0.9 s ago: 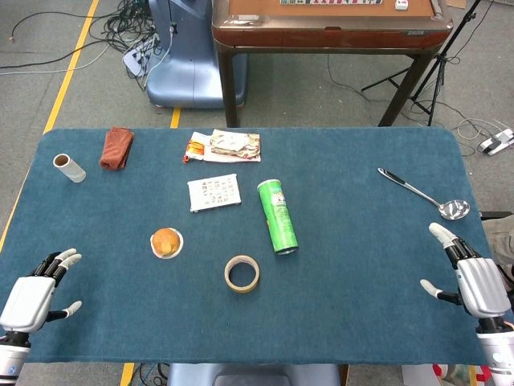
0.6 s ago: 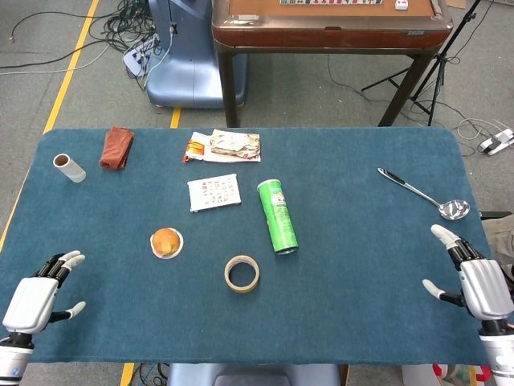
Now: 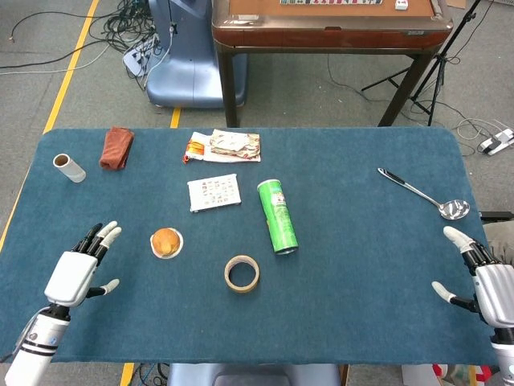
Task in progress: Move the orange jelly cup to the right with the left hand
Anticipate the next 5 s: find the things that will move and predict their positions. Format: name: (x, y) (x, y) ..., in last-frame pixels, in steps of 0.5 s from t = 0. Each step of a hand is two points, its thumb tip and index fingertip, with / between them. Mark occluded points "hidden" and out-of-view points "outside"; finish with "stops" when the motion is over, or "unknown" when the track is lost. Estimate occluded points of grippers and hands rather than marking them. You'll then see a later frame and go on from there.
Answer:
orange jelly cup: (166, 243) (166, 243) (166, 243) (166, 243) (171, 243) (182, 244) (199, 247) (202, 248) (202, 249) (208, 246) (216, 242)
left robot hand: (118, 281)/(120, 229) (128, 265)/(134, 215) (137, 253)/(146, 206) (143, 244)/(154, 198) (153, 239)/(160, 194) (169, 238)/(175, 195) (186, 240)/(194, 197) (182, 249)/(194, 203) (187, 256)/(201, 210) (198, 254)/(215, 207) (211, 250)/(229, 203)
right robot hand: (434, 284)/(445, 230) (433, 282)/(444, 228) (435, 281)/(446, 227) (437, 280)/(449, 226) (438, 280)/(450, 226) (439, 279)/(451, 225) (441, 278)/(454, 225) (444, 279)/(457, 225) (446, 279)/(460, 224) (448, 277)/(462, 224) (450, 277)/(464, 224)

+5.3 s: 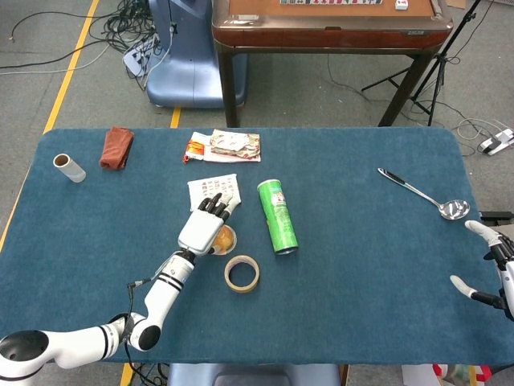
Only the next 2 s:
left robot hand: (218, 248)/(238, 201) (228, 241)/(247, 195) (195, 248)/(209, 200) (101, 278)/(105, 223) (51, 308)/(40, 251)
right robot hand: (451, 277)/(466, 224) (450, 277)/(463, 224) (448, 277)/(461, 224) (445, 276)/(457, 224) (437, 278)/(446, 228)

